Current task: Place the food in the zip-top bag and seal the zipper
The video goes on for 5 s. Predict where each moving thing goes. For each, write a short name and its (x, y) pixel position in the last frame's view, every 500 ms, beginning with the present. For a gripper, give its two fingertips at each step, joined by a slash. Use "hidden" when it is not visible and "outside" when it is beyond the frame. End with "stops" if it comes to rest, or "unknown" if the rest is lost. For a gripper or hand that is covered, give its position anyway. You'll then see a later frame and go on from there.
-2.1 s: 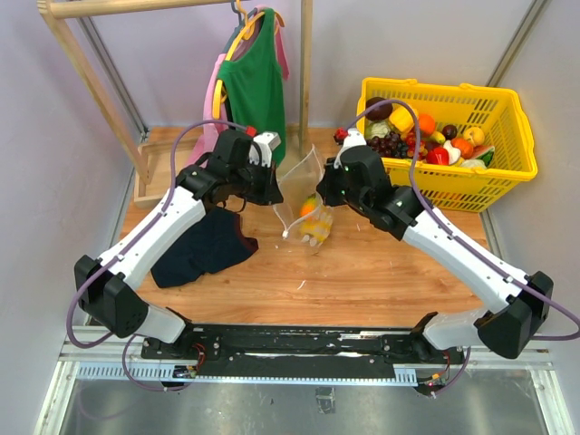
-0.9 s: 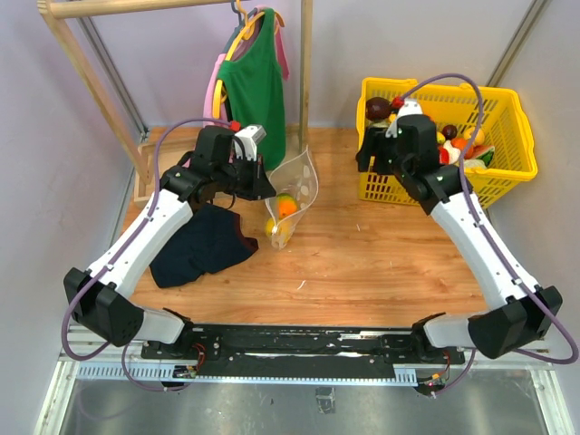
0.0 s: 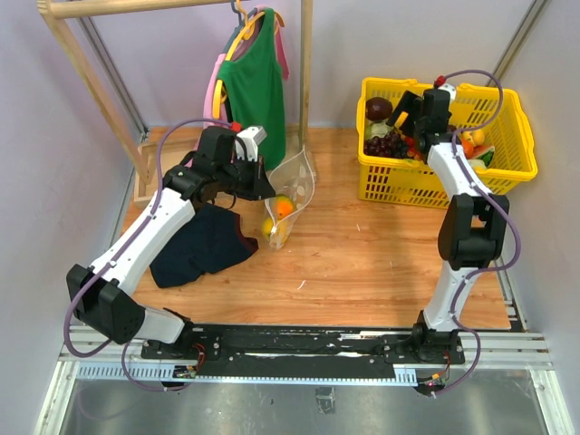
clear zip-top bag: (288, 197) (285, 195) (285, 194) (283, 193) (282, 193) (282, 193) (281, 195) (280, 198) (278, 203) (279, 206) (281, 208)
yellow bell pepper: (403, 118) (400, 116) (403, 117) (403, 110) (397, 105) (333, 133) (303, 152) (289, 165) (289, 174) (287, 189) (285, 204)
robot's right gripper: (392, 116)/(418, 129) (388, 111)/(411, 125) (391, 115)/(410, 124) (402, 101)/(423, 108) (383, 108)/(407, 111) (319, 143)/(342, 136) (280, 168)/(301, 156) (278, 183)/(298, 171) (279, 183)/(301, 172) (274, 178)/(300, 166) (292, 179)/(318, 169)

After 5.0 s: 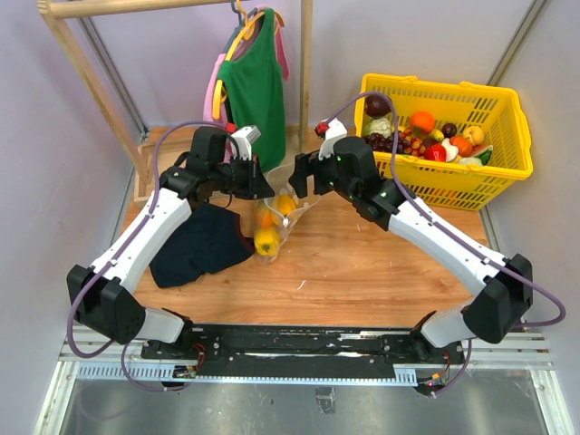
clear zip-top bag: (281, 208) (283, 208) (287, 204) (293, 199) (291, 199) (290, 198) stops
yellow bell pepper: (285, 204) (285, 205) (294, 208) (304, 211) (304, 209) (300, 208) stops
red bell pepper: (435, 154) (435, 154) (435, 154) (435, 154) (435, 154) (435, 154) (435, 154) (434, 154) hidden (442, 143) hidden
robot's right gripper: (291, 179)/(317, 169) (309, 192)/(317, 190) (310, 182)/(310, 182) (316, 178)/(317, 178) (318, 179)/(328, 176) (373, 131)/(395, 130) (419, 136)/(449, 142) (424, 153)/(455, 160) (416, 159)/(442, 165) (426, 147)/(445, 151) (432, 129)/(453, 133)

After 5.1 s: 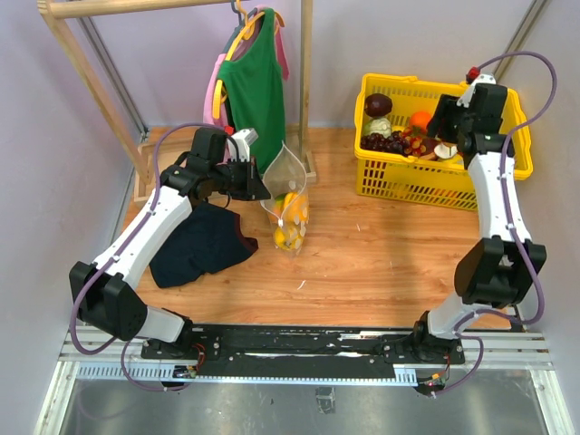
red bell pepper: hidden hidden (321, 158) (285, 167) (285, 194) (274, 217) (271, 222) stops
robot's right gripper: (428, 125)/(450, 129) (362, 136)/(383, 136) (302, 154)/(319, 152) (263, 163)/(280, 160) (266, 182)/(288, 178) (275, 181)/(300, 174) (306, 157)/(335, 149) (385, 131)/(417, 131) (403, 131)/(432, 132) (405, 135)/(432, 137) (410, 127)/(438, 133)

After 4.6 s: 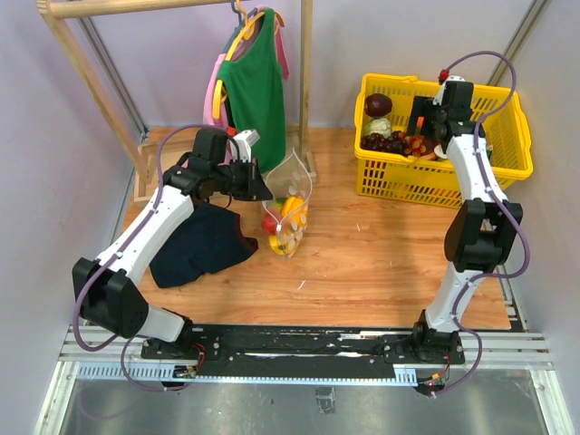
orange: (421, 122) (421, 122) (421, 122) (424, 120) (427, 110) (388, 107) (313, 147) (286, 181) (283, 188) (281, 197) (278, 197)
robot's right gripper: (411, 127)/(440, 131) (410, 124)/(438, 130) (410, 122)/(436, 128) (415, 118)/(436, 123) (423, 107)/(446, 110) (381, 110)/(406, 108) (306, 158)/(324, 142) (283, 194)/(295, 174) (279, 200)/(291, 181) (275, 196)/(293, 172) (290, 180)/(314, 161)

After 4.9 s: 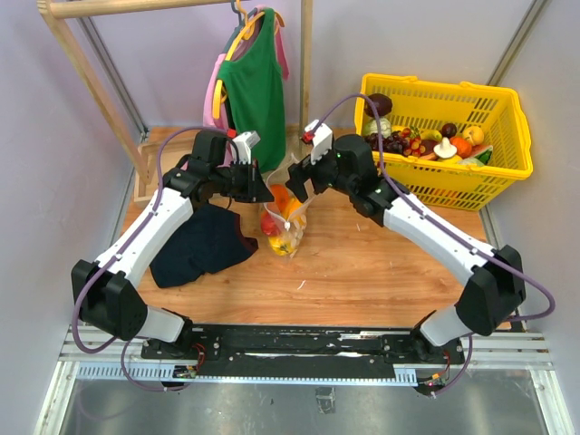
robot's right gripper: (287, 183)/(310, 163) (303, 192)/(326, 181) (309, 184)/(309, 184) (309, 181)/(309, 180) (321, 185)/(322, 185) (317, 188)/(330, 181) (390, 141)/(417, 139) (439, 131)/(466, 136) (431, 132)/(451, 136) (431, 135)/(444, 137) (431, 136)/(443, 137)

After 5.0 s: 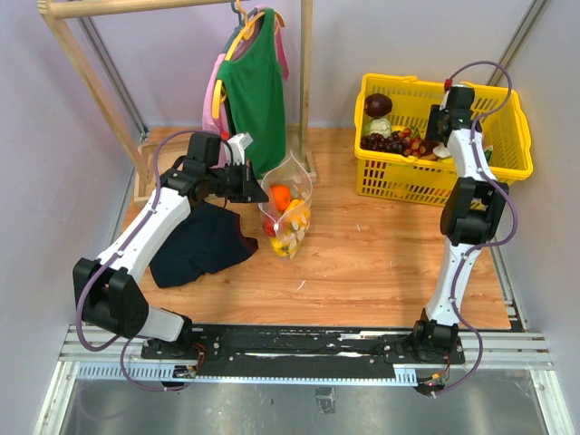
yellow banana: (419, 132) (419, 132) (429, 127) (430, 114) (421, 102) (364, 122) (310, 170) (290, 200) (289, 209) (288, 217) (289, 215)
robot's right gripper: (431, 136)/(444, 137) (436, 139)/(444, 139) (443, 126)/(451, 126) (448, 113)/(458, 113) (444, 109)/(454, 109) (387, 122)/(397, 117) (321, 173)/(326, 165) (304, 188)/(308, 179) (294, 204)/(297, 195) (287, 197)/(297, 173) (307, 181)/(327, 158)

